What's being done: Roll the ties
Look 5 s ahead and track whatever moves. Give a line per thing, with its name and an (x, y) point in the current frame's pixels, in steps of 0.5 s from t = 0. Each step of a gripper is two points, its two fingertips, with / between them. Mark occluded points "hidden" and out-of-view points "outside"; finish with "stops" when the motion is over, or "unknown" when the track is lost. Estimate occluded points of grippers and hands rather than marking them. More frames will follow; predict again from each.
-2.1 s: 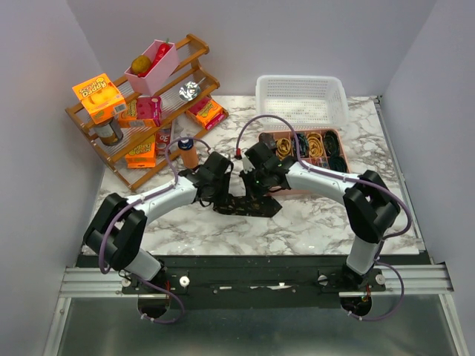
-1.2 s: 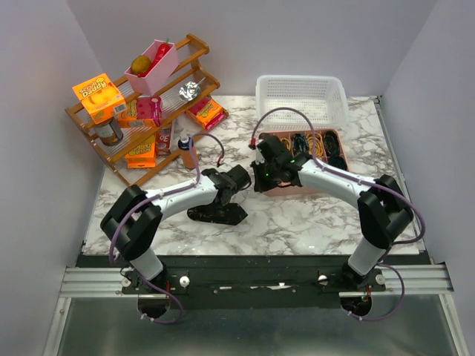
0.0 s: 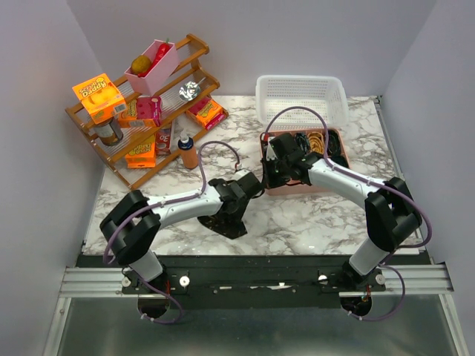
dark patterned tie: (223, 223) (222, 220) (223, 220) (224, 220) (228, 220) (232, 216) stops
robot's left gripper: (216, 207)/(232, 214) (205, 196)/(217, 197) (208, 230)/(208, 230) (210, 236)/(210, 236) (217, 229)/(217, 229) (222, 225)/(222, 225) (213, 228)/(219, 227) (192, 207)/(211, 201) (195, 204)/(211, 197) (207, 206)/(219, 200) (215, 208)/(222, 205)
robot's right gripper: (262, 187)/(262, 187) (246, 187)/(246, 187) (227, 194)/(227, 194) (220, 202)/(220, 202) (222, 208)/(222, 208) (225, 207)/(225, 207) (227, 191)/(227, 191) (228, 192)/(228, 192) (223, 201)/(223, 201) (224, 211)/(224, 211) (224, 211)/(224, 211)

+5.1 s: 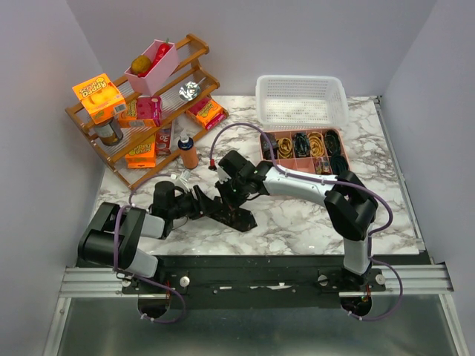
dark patterned tie: (232, 215) (227, 212) (221, 208) (216, 205) (214, 208) (213, 211) (224, 214) hidden hidden hidden (220, 211)
robot's left gripper: (216, 208)/(222, 206) (211, 202)/(217, 200) (206, 199)/(214, 197) (202, 197)/(212, 196) (194, 202)/(205, 202) (205, 204)/(215, 207) (213, 211)/(228, 218) (221, 210)/(238, 216) (221, 206)/(241, 211) (201, 195)/(223, 192) (201, 210)/(218, 203)
robot's right gripper: (224, 212)/(224, 212) (226, 209)/(226, 209) (225, 211)/(225, 211) (229, 202)/(229, 202) (252, 181)/(252, 181) (259, 181)/(259, 181) (263, 179)/(263, 179) (263, 178)/(263, 178) (264, 178)/(264, 178) (255, 181)/(259, 180) (231, 203)/(242, 199)

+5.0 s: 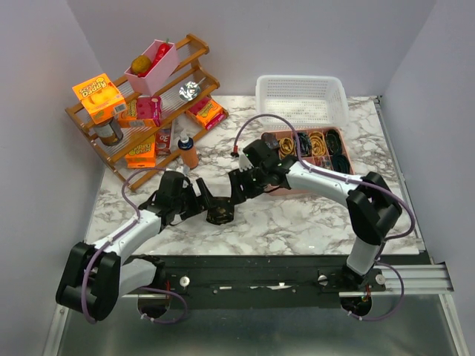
dark patterned tie: (220, 211) (221, 211) (221, 211) (223, 212) (224, 211) (227, 200) (230, 176) (231, 169) (232, 167) stops
robot's left gripper: (201, 210)/(218, 203) (210, 211)/(223, 205) (216, 211)/(226, 207) (219, 211)/(228, 207) (223, 211)/(227, 208) (225, 198)/(229, 196) (227, 174)/(232, 174) (228, 167)/(232, 167) (228, 163)/(232, 162) (231, 163)/(234, 163) (232, 163)/(235, 162)
robot's right gripper: (231, 203)/(242, 199) (226, 207)/(236, 204) (229, 211)/(235, 209) (230, 213)/(236, 211) (230, 213)/(236, 211) (231, 199)/(245, 193) (243, 166)/(256, 161) (243, 173)/(249, 168) (240, 170)/(244, 168) (235, 172)/(239, 172) (234, 172)/(236, 173)

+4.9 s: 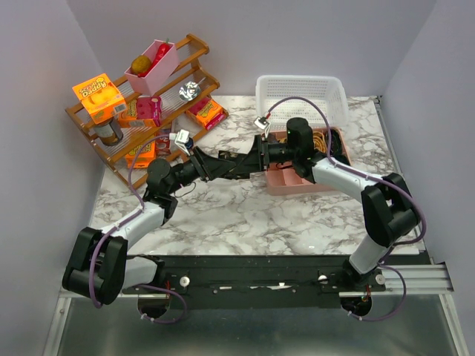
dark patterned tie: (234, 165) (235, 165) (235, 167) (237, 170) (252, 156) (267, 146) (278, 156) (277, 166) (277, 171) stops
robot's left gripper: (232, 163)/(235, 162) (233, 163)/(236, 162) (233, 164)/(237, 163) (229, 159)/(238, 157) (207, 145)/(225, 144) (206, 155)/(224, 153) (208, 158)/(226, 157) stops
robot's right gripper: (234, 172)/(237, 172) (234, 173)/(235, 173) (234, 174)/(235, 175) (234, 177)/(236, 178) (243, 162)/(248, 163) (267, 152)/(276, 153) (275, 161)/(285, 163) (272, 167)/(282, 169) (271, 171)/(281, 173) (270, 171)/(284, 173) (270, 172)/(289, 175)

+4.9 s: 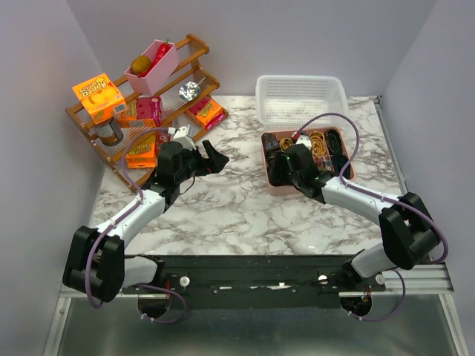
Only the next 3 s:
robot's left gripper: (210, 160)/(228, 158) (211, 161)/(228, 159) (211, 161)/(228, 159) (212, 161)/(229, 159) (212, 162)/(229, 160) (204, 153)/(223, 151) (186, 157)/(210, 154)
robot's right gripper: (270, 172)/(288, 175) (271, 168)/(288, 170) (278, 171)/(280, 171) (276, 178)/(277, 179) (270, 168)/(288, 169) (273, 152)/(297, 152) (285, 157)/(310, 157)

